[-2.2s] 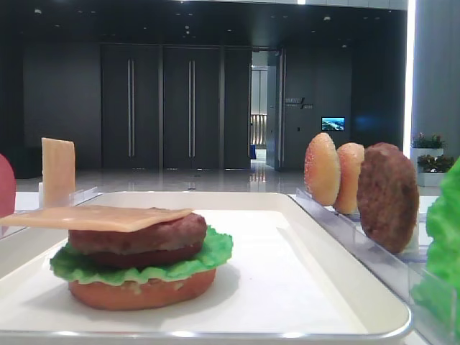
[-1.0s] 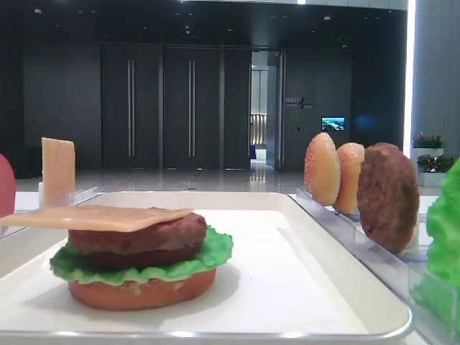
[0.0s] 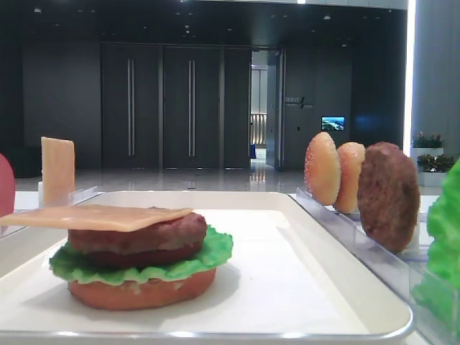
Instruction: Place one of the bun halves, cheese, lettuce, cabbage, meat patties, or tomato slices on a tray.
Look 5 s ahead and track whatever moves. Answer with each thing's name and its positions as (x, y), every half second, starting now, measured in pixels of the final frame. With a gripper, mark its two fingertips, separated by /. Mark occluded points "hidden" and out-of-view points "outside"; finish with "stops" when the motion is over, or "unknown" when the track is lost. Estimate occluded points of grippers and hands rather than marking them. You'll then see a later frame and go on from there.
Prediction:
robot's right gripper: outside outside outside (428, 77)/outside (378, 84)/(427, 93) (291, 75)/(338, 88) (279, 87)/(325, 98) (276, 119)/(319, 127) (285, 136)/(328, 142) (285, 147)/(326, 152) (299, 148)/(323, 150)

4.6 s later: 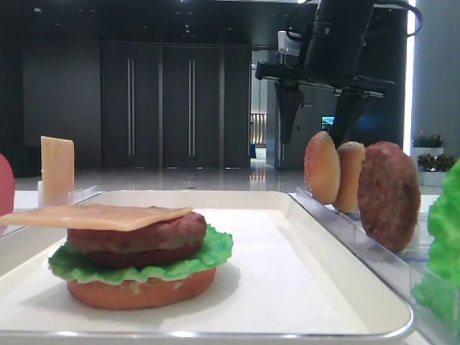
sesame top bun half: (322, 168) (321, 168) (321, 167) (321, 167) (314, 144) (299, 94) (284, 44) (194, 25) (123, 40) (102, 116) (95, 149)
robot's right gripper: (289, 147)/(326, 151) (302, 148)/(324, 150) (304, 148)/(326, 149) (312, 148)/(321, 149) (313, 147)/(322, 147) (318, 101)/(327, 102) (283, 17)/(291, 22) outside outside (121, 76)/(129, 90) (119, 97)/(127, 111)

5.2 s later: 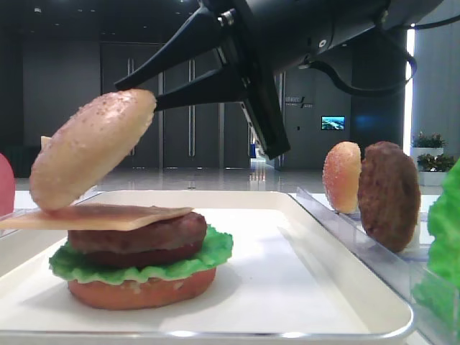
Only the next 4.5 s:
sesame top bun half: (93, 149) (99, 160) (121, 191) stops
robot's right gripper: (114, 97)/(122, 111) (122, 112)/(130, 126) (166, 145)/(204, 183) (283, 26)/(319, 58) outside outside stops

